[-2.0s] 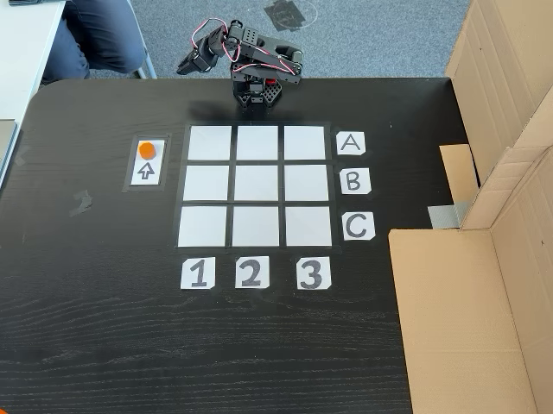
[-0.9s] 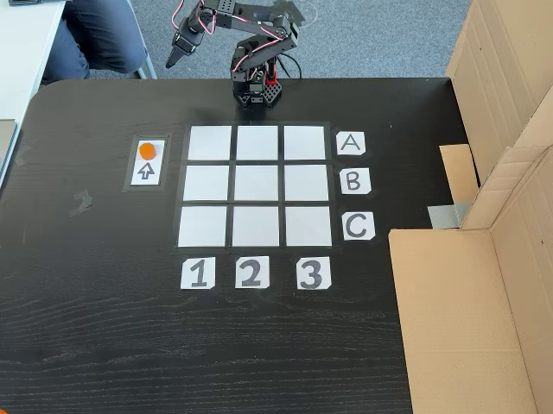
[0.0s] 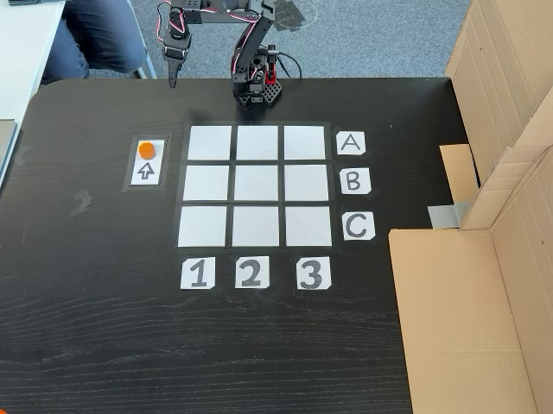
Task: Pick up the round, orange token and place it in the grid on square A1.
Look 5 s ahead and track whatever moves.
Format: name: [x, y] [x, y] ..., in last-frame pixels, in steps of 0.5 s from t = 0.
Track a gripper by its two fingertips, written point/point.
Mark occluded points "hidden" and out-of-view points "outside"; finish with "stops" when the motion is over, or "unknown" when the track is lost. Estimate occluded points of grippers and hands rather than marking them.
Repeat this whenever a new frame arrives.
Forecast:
round orange token: [147, 151] [147, 151] [147, 151] [147, 151] [147, 151] [147, 151] [147, 150] [146, 147] [142, 138] [143, 123] [172, 104]
gripper: [177, 76]/[183, 60] [170, 91]/[173, 75] [149, 113]/[151, 96] [148, 131]/[146, 113] [151, 140]/[148, 122] [148, 146]/[146, 127] [149, 148]/[147, 130] [148, 150]/[146, 135] [148, 150]/[147, 141] [142, 128]/[141, 119] [176, 107]/[173, 98]

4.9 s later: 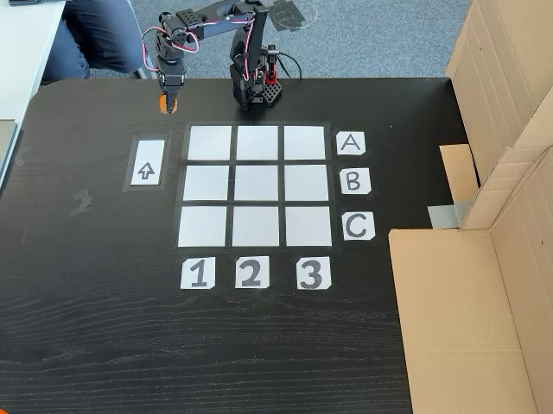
round orange token: [168, 103] [192, 106] [196, 116] [200, 127] [203, 131] [206, 135] stops
gripper: [170, 108]/[168, 100] [194, 109]/[191, 101] [199, 120]/[195, 112] [204, 131]/[198, 124] [208, 135]/[201, 128] [209, 139]/[202, 132] [210, 140]/[204, 133] [211, 140]/[199, 128] [203, 136]/[191, 123] [182, 121]/[173, 106] [154, 84]/[150, 68]

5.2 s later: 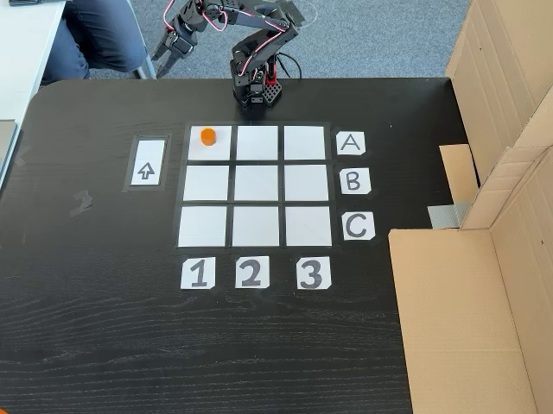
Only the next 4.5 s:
gripper: [155, 69]/[153, 53] [176, 52]/[179, 37] [186, 64]/[191, 49] [187, 66]/[194, 52] [188, 68]/[195, 54] [186, 71]/[193, 60] [185, 75]/[185, 75] stops

